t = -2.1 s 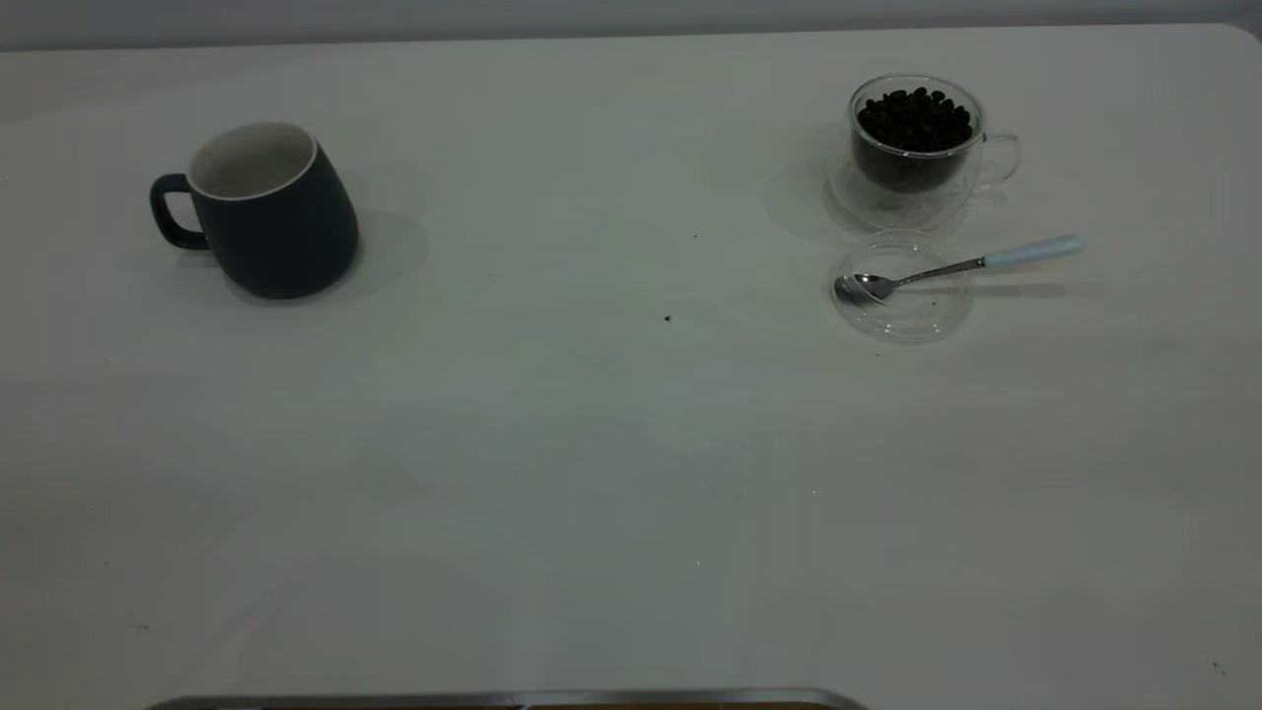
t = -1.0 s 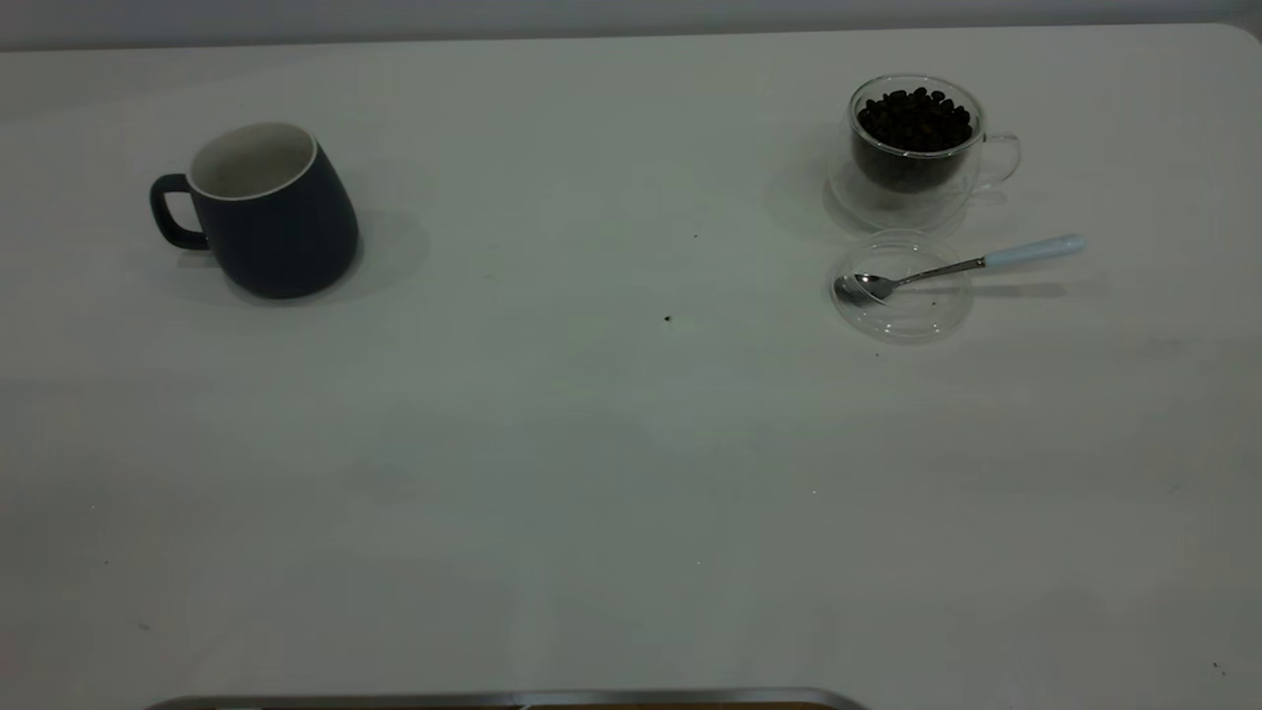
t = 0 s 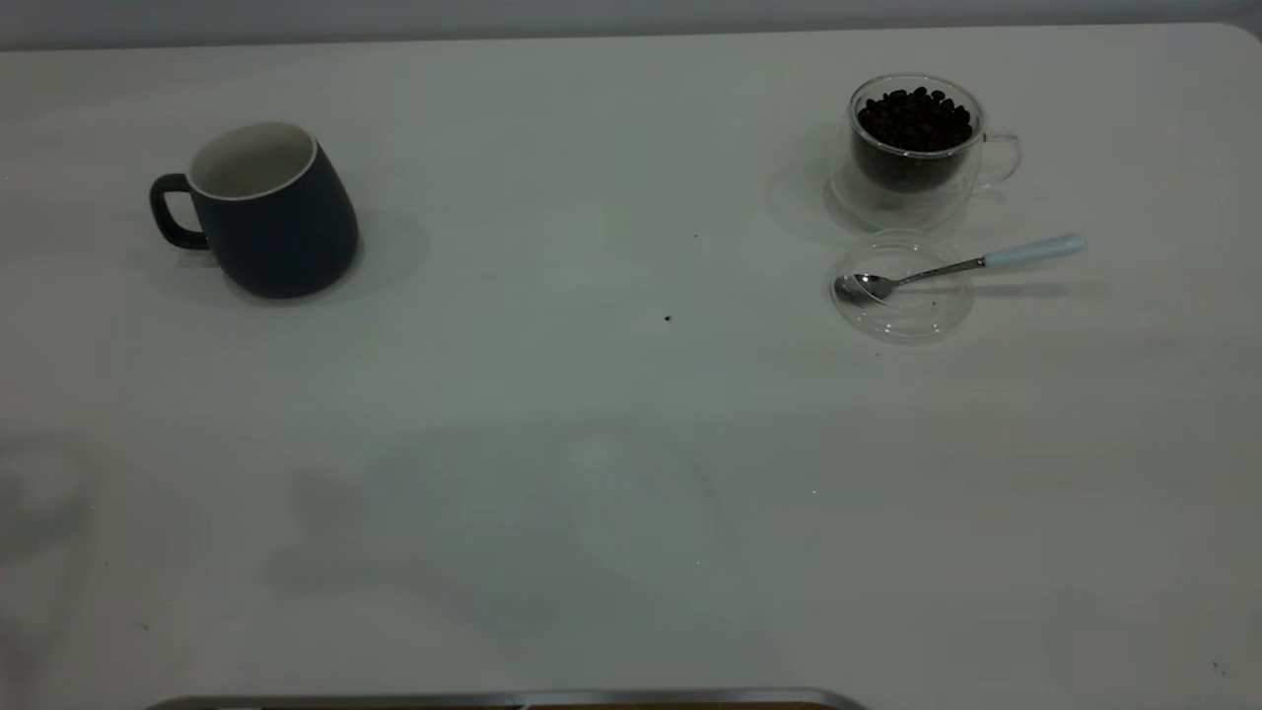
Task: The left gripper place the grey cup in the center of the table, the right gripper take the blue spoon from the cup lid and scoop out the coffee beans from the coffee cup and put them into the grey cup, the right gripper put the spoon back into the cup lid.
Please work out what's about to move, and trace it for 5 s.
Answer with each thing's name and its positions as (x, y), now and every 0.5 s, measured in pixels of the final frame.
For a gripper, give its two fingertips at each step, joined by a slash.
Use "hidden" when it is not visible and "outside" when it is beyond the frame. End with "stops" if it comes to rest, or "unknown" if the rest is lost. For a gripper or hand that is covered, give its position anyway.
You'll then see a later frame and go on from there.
dark grey mug: (264, 209) (264, 209) (264, 209) (265, 209) (298, 202) (363, 187) (440, 184) (507, 194) (551, 193) (564, 191) (575, 190)
robot's left gripper: outside outside outside (69, 157)/(101, 197) (194, 178)/(205, 224) (282, 177)/(284, 226) (377, 168)/(375, 219) (437, 175)/(433, 228) (485, 175)/(482, 226) (492, 173)/(494, 222) (486, 188)/(489, 235)

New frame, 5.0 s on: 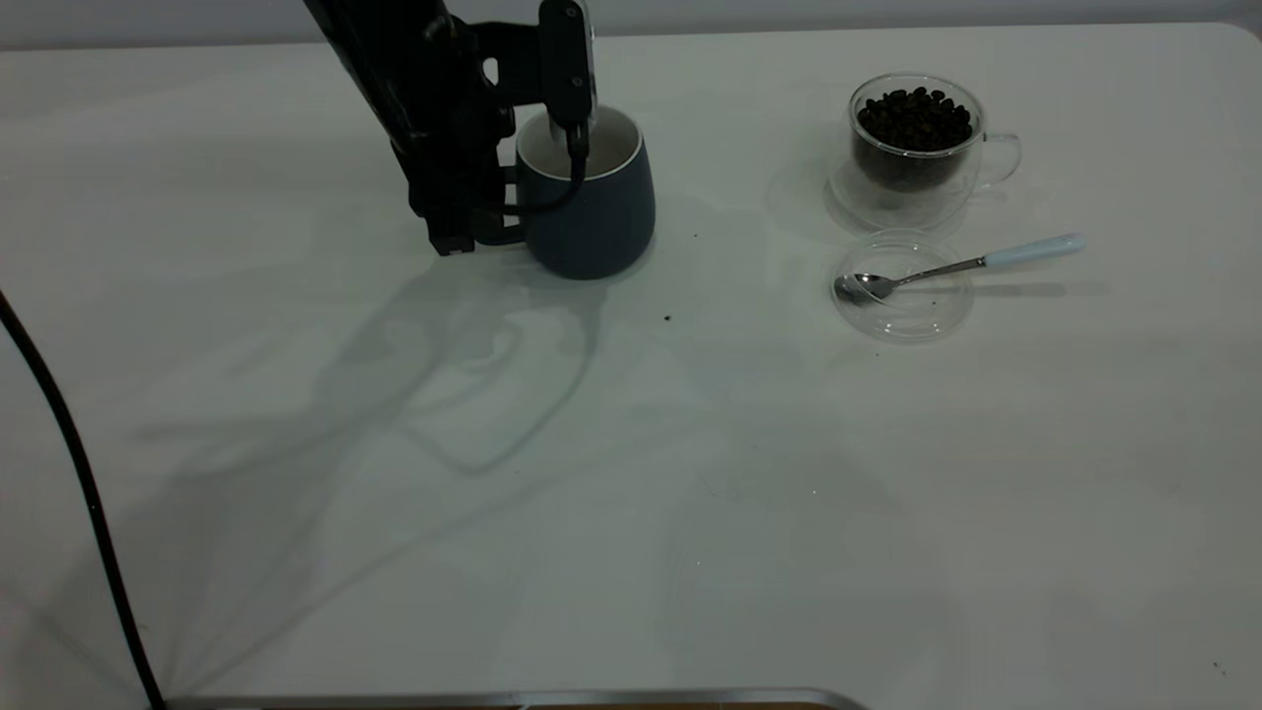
robot's left gripper: (484, 186)/(487, 233) (467, 59)/(477, 110) outside outside outside outside outside outside stops
robot's right gripper: outside outside outside outside outside outside outside outside outside (1211, 17)/outside (1099, 119)/(1176, 135)

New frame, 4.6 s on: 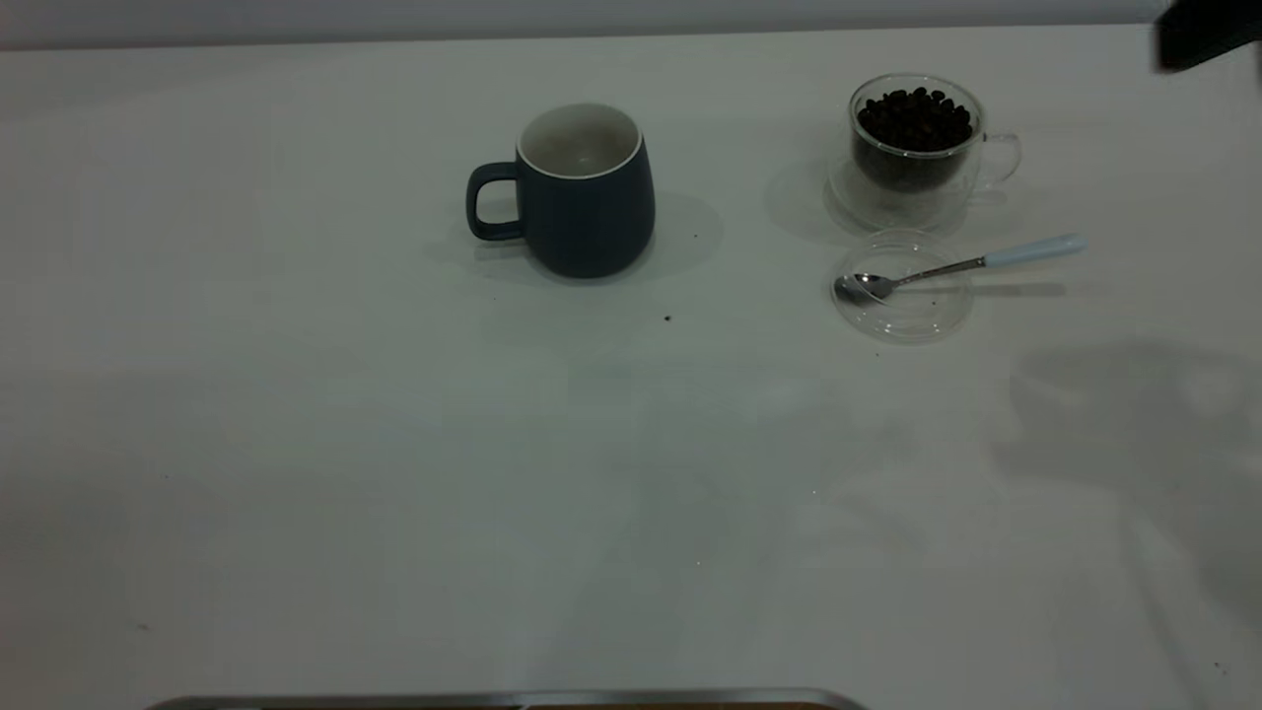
blue-handled spoon: (958, 268) (958, 268) (958, 268) (958, 268) (958, 268) (958, 268) (949, 269) (941, 269) (932, 265) (968, 216) (1004, 142)
clear glass lid: (901, 286) (901, 286) (901, 286) (901, 286) (901, 286) (901, 286) (892, 285) (883, 284) (876, 286) stops
robot's right gripper: (1154, 51)/(1253, 67) (1109, 126)/(1182, 146) (1094, 154)/(1139, 192) (1069, 201)/(1105, 242) (1050, 213)/(1082, 255) (1039, 211)/(1067, 255) (984, 230)/(1010, 273) (976, 231)/(1000, 273) (985, 258)/(993, 271) (1013, 223)/(1017, 231) (1068, 71)/(1070, 82)

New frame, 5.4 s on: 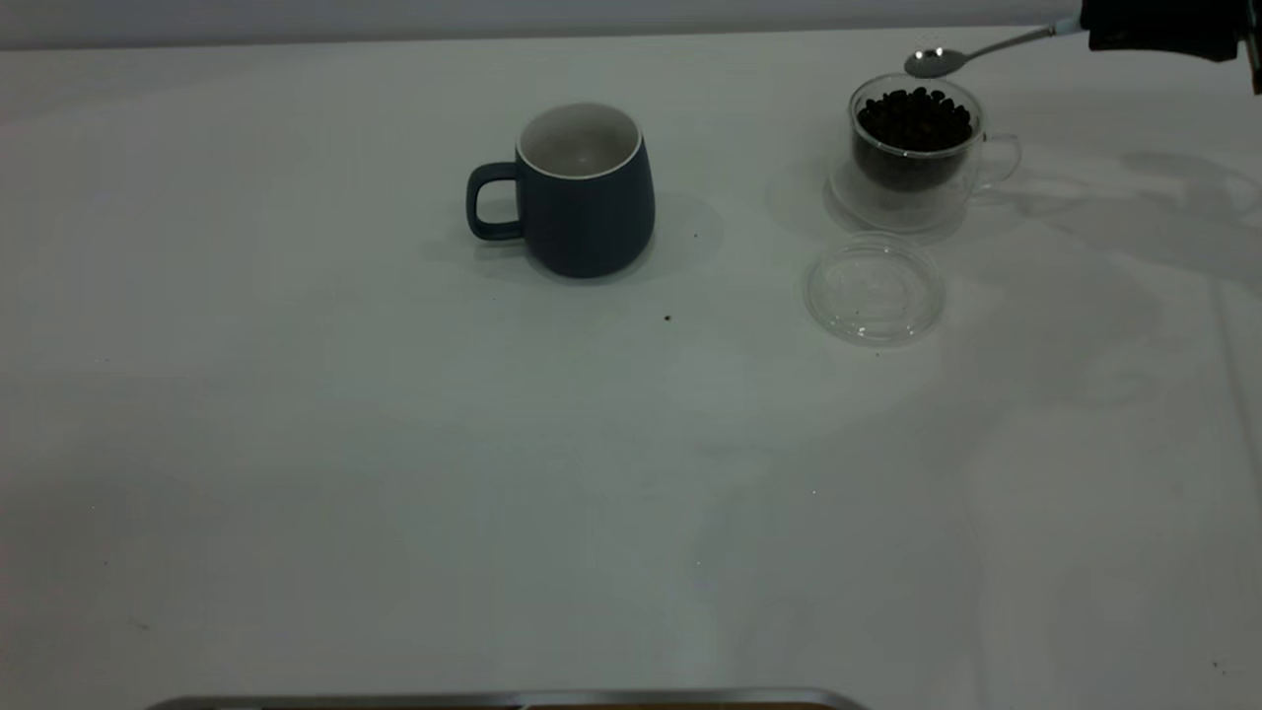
blue-handled spoon: (1027, 37) (1014, 92) (993, 117) (999, 113) (1029, 92) (1028, 66) (981, 41) (879, 26) (753, 33) (672, 42) (672, 53)
spoonful of coffee beans: (913, 126) (913, 126) (909, 132) (911, 130) (929, 112) (925, 79) (880, 54) (777, 43) (649, 53) (568, 59) hidden
robot's right gripper: (1085, 29)/(1089, 40) (1060, 82)/(1065, 93) (1041, 107)/(1046, 118) (1045, 103)/(1049, 114) (1081, 86)/(1084, 98) (1091, 61)/(1093, 74) (1053, 28)/(1054, 41) (928, 15)/(931, 29) (787, 20)/(790, 34) (723, 33)/(727, 47) (720, 51)/(726, 62)

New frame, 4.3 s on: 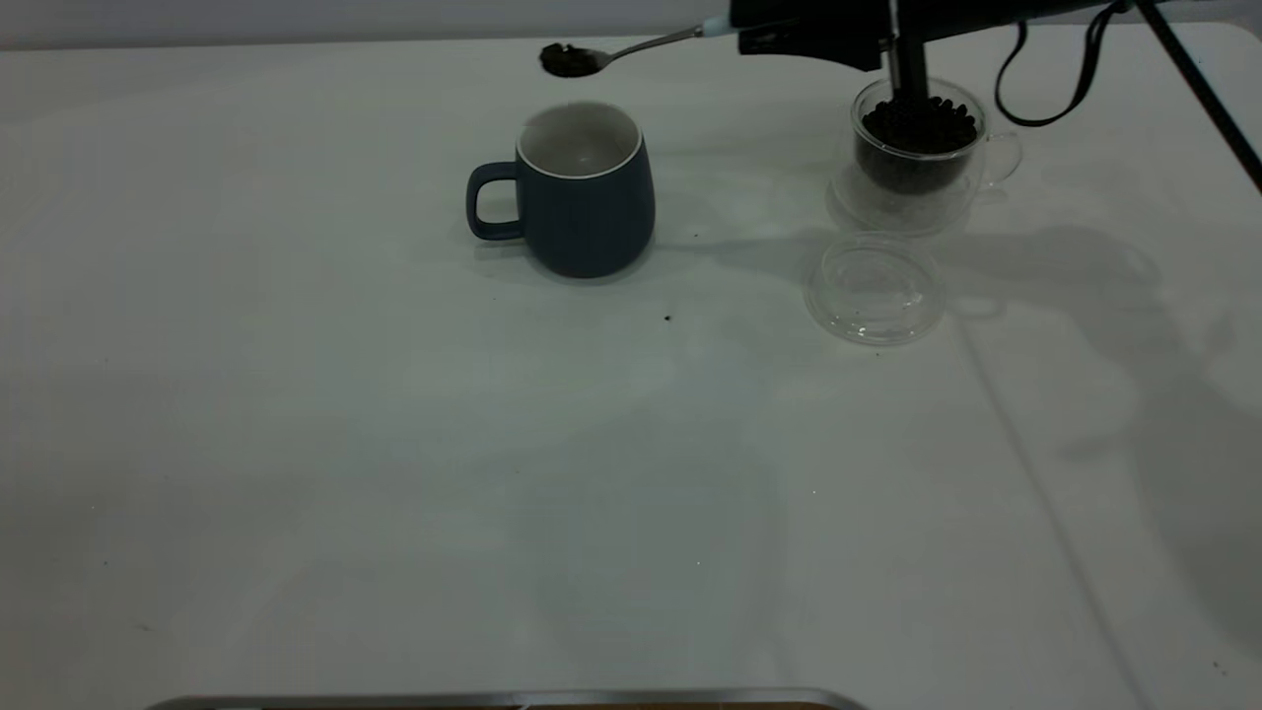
blue-handled spoon: (672, 37) (672, 49) (672, 61) (697, 43) (739, 6) (834, 101) (939, 221) (949, 249) (941, 259) (932, 268) (931, 270)
robot's right gripper: (734, 25)/(738, 39) (729, 47)/(734, 59) (716, 61)/(722, 69) (725, 9)/(732, 14) outside (1025, 66)/(1031, 73) (1010, 205)/(1017, 212) (995, 227)/(1005, 239) (981, 219)/(1021, 258) (1012, 207)/(1064, 237) outside

